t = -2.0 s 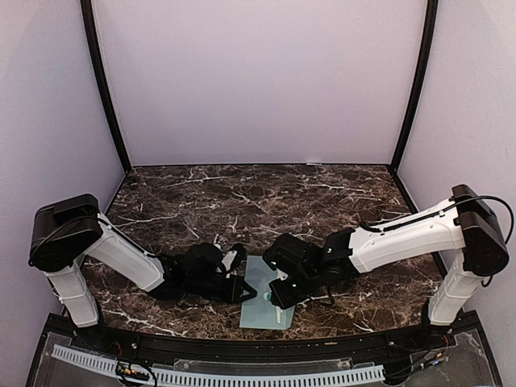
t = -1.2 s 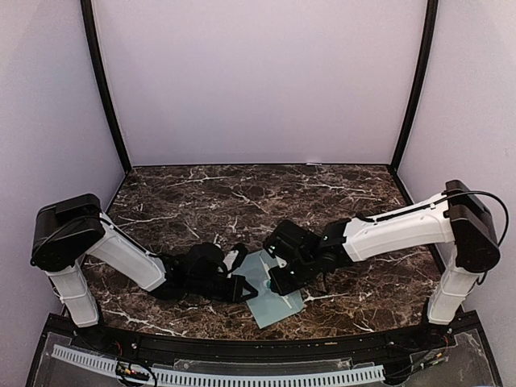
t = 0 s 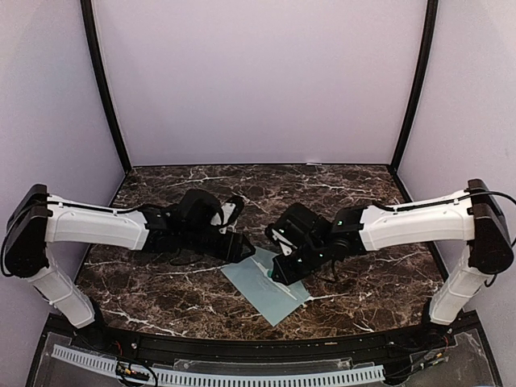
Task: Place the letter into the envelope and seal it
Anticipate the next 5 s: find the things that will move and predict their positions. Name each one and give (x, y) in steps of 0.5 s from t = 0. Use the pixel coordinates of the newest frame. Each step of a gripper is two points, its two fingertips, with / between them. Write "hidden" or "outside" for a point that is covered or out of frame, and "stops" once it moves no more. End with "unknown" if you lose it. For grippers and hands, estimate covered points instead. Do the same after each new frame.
light blue envelope: (266, 285) (266, 285) (266, 285) (266, 285) (266, 285) (266, 285) (266, 285) (278, 294) (284, 302) stops
green and white glue stick: (277, 274) (282, 278) (284, 281) (282, 284) (279, 286) (273, 282) (270, 278) (281, 286) (290, 291) (299, 300) (302, 303)
robot's left gripper: (239, 248)/(254, 252) (238, 258)/(253, 269) (235, 258)/(251, 269) (238, 258)/(249, 268) (241, 258)/(251, 266) (241, 258)/(250, 265) (242, 257)/(251, 265) (243, 258)/(252, 266) (251, 263)/(262, 274) (252, 273)/(261, 283) (261, 282)/(266, 289)
robot's right gripper: (275, 276)/(281, 274) (282, 282)/(288, 280) (282, 285)/(287, 283) (281, 292)/(287, 290) (277, 292)/(283, 290) (269, 286)/(275, 284) (266, 283)/(272, 281) (278, 291)/(284, 290) (286, 295)/(292, 294) (296, 304)/(303, 303) (299, 309)/(305, 307)

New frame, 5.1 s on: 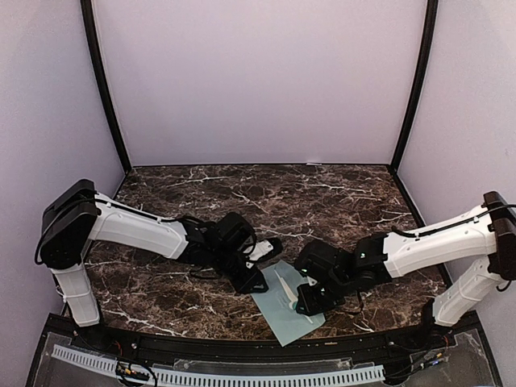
green and white glue stick: (302, 304) (299, 304) (292, 296) (289, 289) (294, 295) (300, 307) (297, 306) (294, 301) (292, 296) (294, 304) (298, 311)
robot's right gripper: (299, 309)/(305, 308) (296, 309)/(302, 307) (289, 302)/(296, 301) (284, 292)/(291, 291) (290, 302)/(296, 301) (297, 313)/(304, 312) (295, 311)/(301, 310) (288, 296)/(294, 295) (286, 292)/(292, 291) (291, 312)/(298, 311) (295, 317)/(302, 316)

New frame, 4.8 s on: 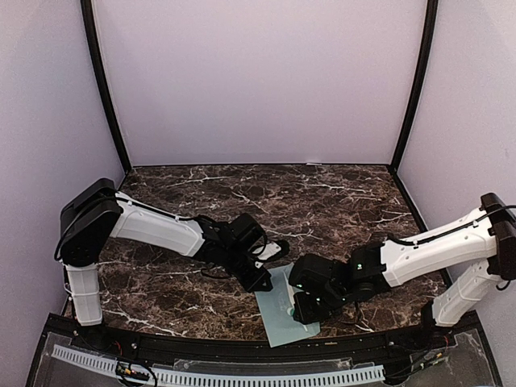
green and white glue stick: (299, 311) (297, 310) (294, 303) (290, 296) (290, 292) (294, 289) (300, 278) (300, 260) (289, 243) (246, 241) (237, 251)
robot's left gripper: (269, 289)/(269, 289) (269, 289)/(269, 289) (269, 289)/(269, 289) (269, 289)/(269, 289) (269, 289)/(269, 289) (269, 289)/(269, 289) (268, 286)/(269, 287) (249, 226)/(257, 230) (196, 187)/(211, 190) (185, 196)/(201, 201) (189, 201)/(204, 205)
robot's right gripper: (296, 317)/(302, 316) (294, 316)/(301, 315) (289, 308)/(295, 307) (285, 299)/(291, 298) (287, 297)/(294, 296) (290, 295)/(297, 294) (294, 279)/(301, 279) (323, 250)/(329, 251) (289, 246)/(295, 246) (246, 243)/(252, 243) (234, 248)/(240, 248)

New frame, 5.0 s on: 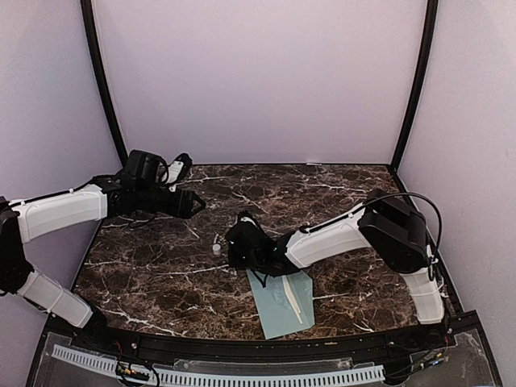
robot's left gripper: (190, 202)/(205, 206) (191, 203)/(206, 207) (189, 201)/(204, 206) (225, 234)/(235, 236) (253, 299)/(260, 300) (253, 306)/(258, 307) (253, 307)/(258, 308) (257, 305)/(261, 306) (257, 305)/(261, 306) (257, 305)/(261, 306) (256, 300)/(261, 301)
robot's right gripper: (234, 249)/(240, 248) (229, 248)/(239, 248) (226, 243)/(248, 241) (282, 226)/(303, 225) (333, 262)/(345, 262) (328, 276)/(335, 276) (319, 285)/(325, 285) (296, 288)/(301, 287) (281, 297)/(284, 296) (279, 302)/(280, 301) (275, 300)/(280, 299)

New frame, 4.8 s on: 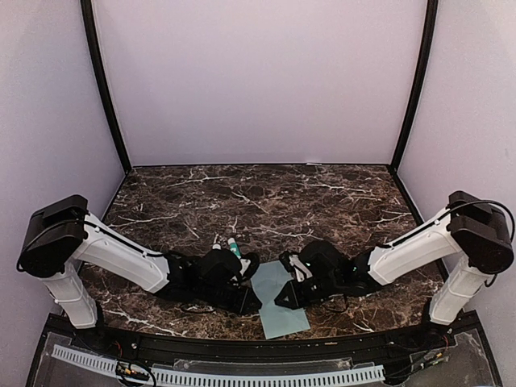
light blue envelope: (278, 299) (279, 299) (276, 299) (272, 299) stops
robot's left gripper: (256, 304)/(260, 305) (264, 288)/(268, 289) (270, 283)/(274, 284) (277, 284)/(281, 285) (273, 293)/(275, 293) (272, 295)/(273, 295) stops
robot's right gripper: (276, 302)/(279, 301) (284, 281)/(290, 280) (297, 292)/(299, 292) (285, 302)/(286, 302) (283, 302)/(284, 302) (280, 296)/(280, 296) (280, 284)/(280, 284) (275, 287)/(275, 287) (274, 301)/(274, 301) (271, 307)/(271, 307) (278, 299)/(278, 299)

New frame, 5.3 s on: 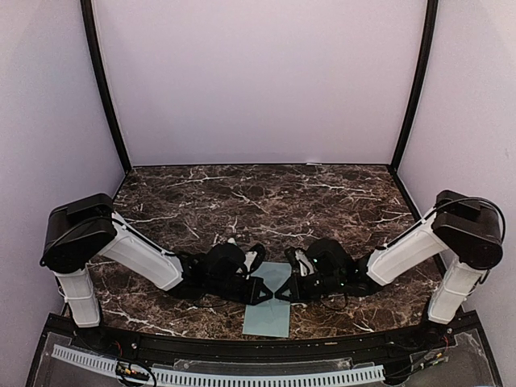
robot's left gripper: (270, 295)/(271, 295) (270, 295)/(271, 296) (270, 295)/(270, 295) (269, 295)/(270, 295) (268, 294)/(268, 294) (272, 278)/(273, 278) (275, 300)/(275, 301) (223, 239)/(236, 241) (188, 217)/(205, 216) (180, 197)/(197, 198) (182, 197)/(198, 198)
robot's right gripper: (277, 294)/(277, 294) (273, 288)/(273, 288) (275, 296)/(275, 296) (271, 307)/(271, 307) (277, 290)/(277, 290) (295, 282)/(295, 282) (281, 287)/(281, 287) (281, 271)/(284, 271) (272, 260)/(289, 257) (252, 267)/(268, 264) (229, 257)/(247, 253)

